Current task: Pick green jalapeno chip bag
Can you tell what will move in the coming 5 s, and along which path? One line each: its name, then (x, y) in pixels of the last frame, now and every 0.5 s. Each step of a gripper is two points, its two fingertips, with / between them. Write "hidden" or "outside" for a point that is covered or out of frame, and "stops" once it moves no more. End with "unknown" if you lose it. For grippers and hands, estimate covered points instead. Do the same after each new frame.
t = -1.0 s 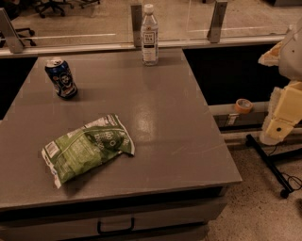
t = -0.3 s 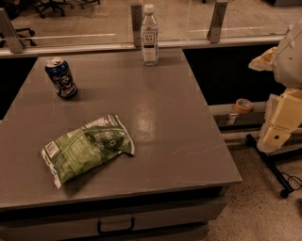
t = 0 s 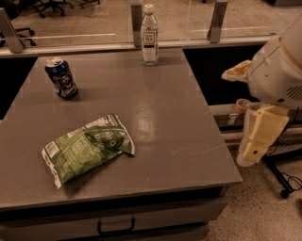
green jalapeno chip bag: (87, 148) (87, 148) (87, 148) (87, 148) (87, 148) (87, 148) (87, 148) (87, 151) (86, 157) (86, 167) (87, 167)
robot gripper with yellow fingers: (223, 76)/(243, 163) (199, 85)/(224, 172) (183, 84)/(210, 169) (143, 84)/(167, 152) (110, 86)/(128, 143) (105, 94)/(122, 153) (101, 103)/(118, 165) (96, 117)/(114, 175) (96, 137)/(108, 174) (99, 151)/(105, 166) (102, 151)/(105, 157)

